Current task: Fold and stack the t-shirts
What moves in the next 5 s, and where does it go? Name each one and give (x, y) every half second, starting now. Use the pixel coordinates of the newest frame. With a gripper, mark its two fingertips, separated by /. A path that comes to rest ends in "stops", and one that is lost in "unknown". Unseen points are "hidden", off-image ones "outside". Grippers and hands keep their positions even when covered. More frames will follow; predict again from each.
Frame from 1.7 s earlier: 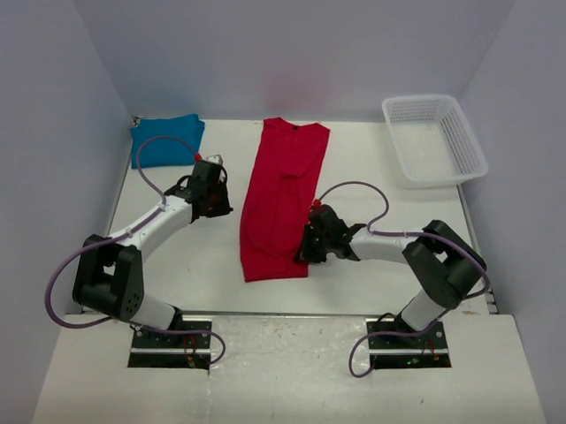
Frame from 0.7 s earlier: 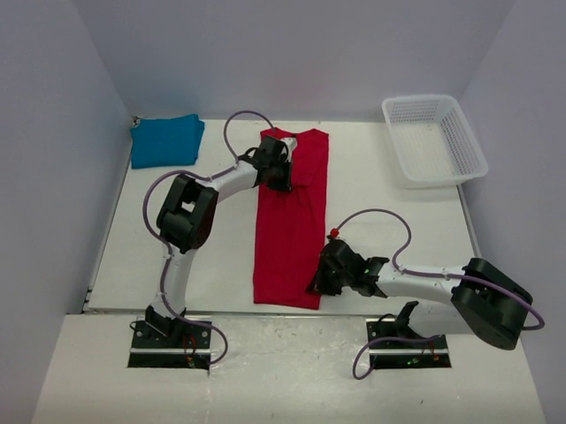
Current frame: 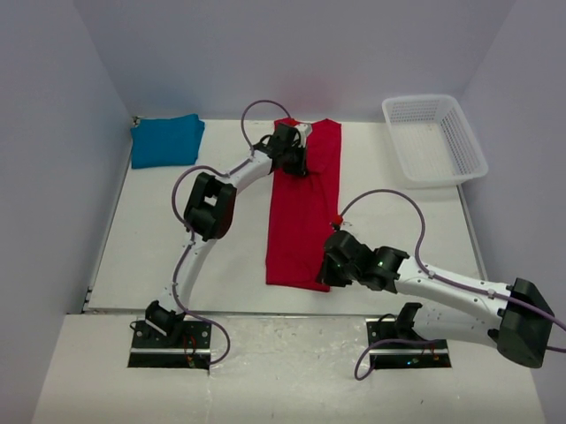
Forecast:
red t-shirt: (303, 206) (301, 210) (299, 214) (298, 214) (297, 214) (296, 214) (294, 214) (292, 214) (290, 215) (291, 216) (294, 218)
robot's left gripper: (307, 175)/(307, 175) (295, 187)/(299, 188) (298, 186)/(306, 188) (307, 201)/(315, 202) (310, 195)/(315, 195) (307, 198)/(307, 198) (296, 199)/(296, 199) (292, 202)/(298, 203) (298, 178)/(307, 180) (312, 195)/(312, 195) (319, 184)/(319, 184)
robot's right gripper: (316, 279)/(318, 280) (319, 282)/(319, 282) (316, 284)/(316, 284) (313, 285)/(313, 285) (313, 285)/(313, 285) (313, 285)/(313, 285) (311, 286)/(311, 286) (309, 286)/(309, 286) (305, 287)/(305, 287) (306, 288)/(306, 288) (309, 294)/(309, 294)

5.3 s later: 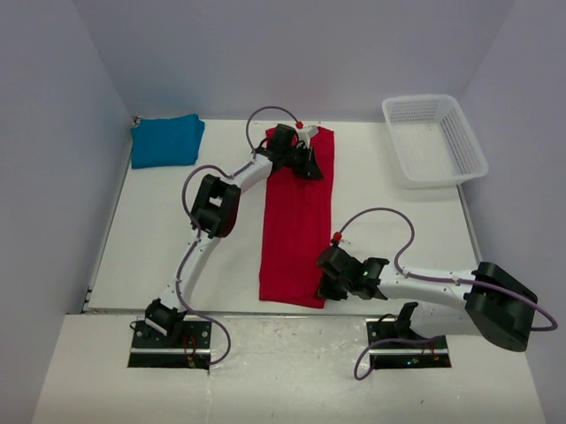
red t-shirt: (297, 219) (293, 212) (291, 206) stops
robot's left gripper: (321, 177)/(321, 177) (309, 168)/(310, 168) (303, 157)/(317, 157) (280, 139)/(304, 141) (245, 251)/(269, 253) (246, 254)/(270, 256) (251, 259)/(274, 262) (256, 275)/(277, 279) (263, 279)/(280, 281) (265, 280)/(281, 282) (270, 279)/(280, 280)
robot's right gripper: (316, 295)/(316, 295) (321, 292)/(321, 292) (318, 281)/(318, 281) (336, 274)/(341, 274) (327, 280)/(333, 282) (328, 283)/(336, 284) stops

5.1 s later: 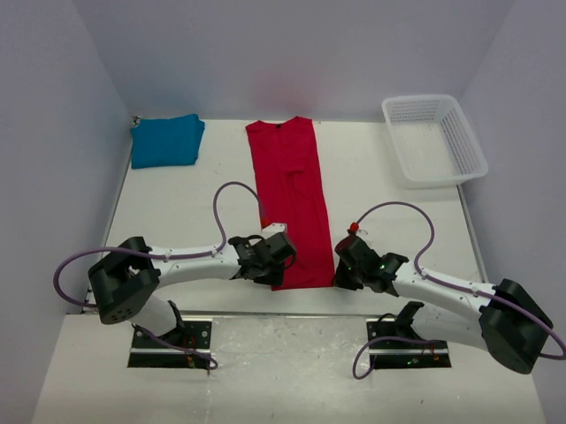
red t-shirt: (291, 206) (291, 206) (291, 206) (291, 206) (290, 207) (288, 211) (288, 215) (288, 217) (287, 215) (285, 208) (283, 201)
robot's left gripper: (271, 279)/(280, 281) (274, 282)/(282, 283) (273, 283)/(281, 284) (275, 284)/(279, 285) (274, 286)/(274, 286) (259, 291)/(259, 291) (255, 295)/(255, 295) (255, 296)/(255, 296) (253, 302)/(253, 302) (251, 302)/(251, 302) (248, 245)/(248, 245)
robot's right gripper: (332, 282)/(332, 282) (332, 282)/(332, 282) (332, 283)/(332, 283) (332, 282)/(332, 282) (332, 283)/(332, 283) (332, 283)/(332, 283) (327, 294)/(327, 294) (332, 297)/(332, 297) (332, 299)/(332, 299) (330, 294)/(330, 294) (322, 255)/(322, 255)

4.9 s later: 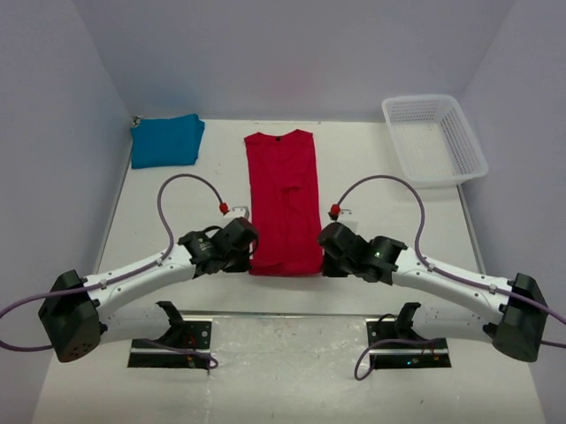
red t-shirt: (284, 204) (283, 194) (283, 189) (283, 187) (283, 187) (283, 187) (283, 187) (282, 189) (279, 200) (283, 215) (287, 225)
robot's left gripper: (247, 264)/(247, 264) (250, 213)/(250, 213) (251, 196)/(251, 196) (245, 191)/(253, 191) (241, 144)/(249, 144) (278, 205)/(278, 205) (264, 220)/(264, 220) (257, 236)/(257, 236) (260, 252)/(260, 252) (256, 268)/(256, 268) (253, 274)/(253, 274)
robot's right gripper: (323, 267)/(323, 267) (317, 216)/(317, 216) (316, 195)/(316, 195) (314, 189)/(315, 189) (327, 162)/(329, 162) (308, 217)/(308, 217) (314, 230)/(314, 230) (314, 232)/(314, 232) (307, 243)/(307, 243) (315, 267)/(315, 267) (321, 274)/(321, 274)

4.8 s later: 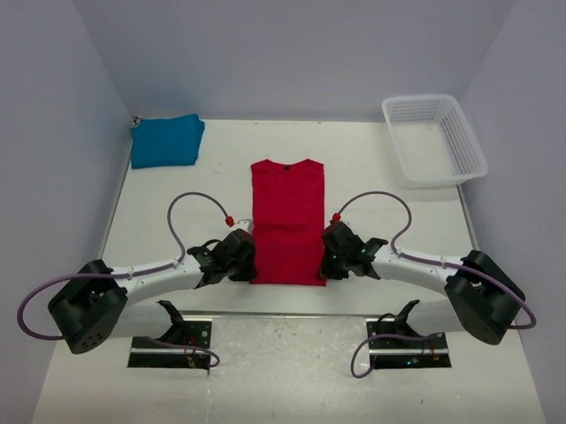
robot's left gripper: (256, 273)/(256, 273) (248, 275)/(248, 275) (252, 273)/(262, 274) (247, 275)/(258, 275) (245, 274)/(256, 274) (243, 275)/(255, 275) (234, 284)/(252, 282) (235, 288)/(252, 286) (238, 285)/(253, 283) (253, 283)/(256, 282) (253, 284)/(253, 284)
robot's right gripper: (319, 275)/(319, 275) (327, 269)/(327, 269) (320, 280)/(332, 283) (316, 288)/(328, 293) (311, 286)/(318, 290) (311, 286)/(313, 287) (314, 287)/(314, 287) (315, 288)/(315, 288) (317, 290)/(317, 290) stops

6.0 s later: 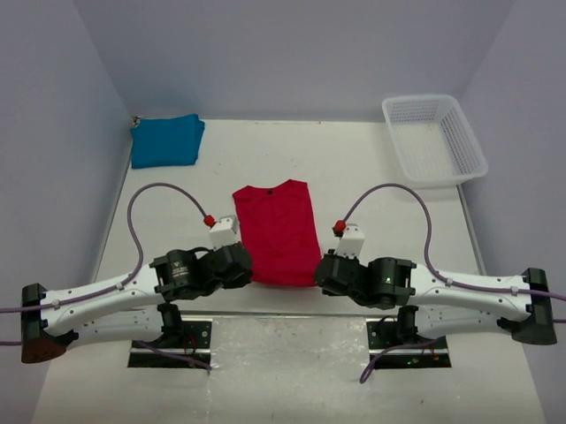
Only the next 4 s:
red t-shirt: (279, 235) (278, 223) (277, 220) (276, 217) (275, 215) (274, 214) (274, 214) (273, 213) (268, 209)
robot's left gripper: (250, 272)/(250, 272) (244, 238)/(244, 238) (236, 219)/(236, 219) (237, 198)/(237, 198) (236, 201)/(236, 201) (227, 153)/(242, 151) (256, 196)/(256, 196) (250, 194)/(250, 194) (242, 186)/(242, 186)
robot's right gripper: (322, 278)/(322, 278) (322, 244)/(322, 244) (309, 209)/(309, 209) (305, 190)/(305, 190) (300, 188)/(300, 188) (317, 157)/(327, 156) (296, 195)/(296, 195) (290, 195)/(290, 195) (302, 202)/(302, 202)

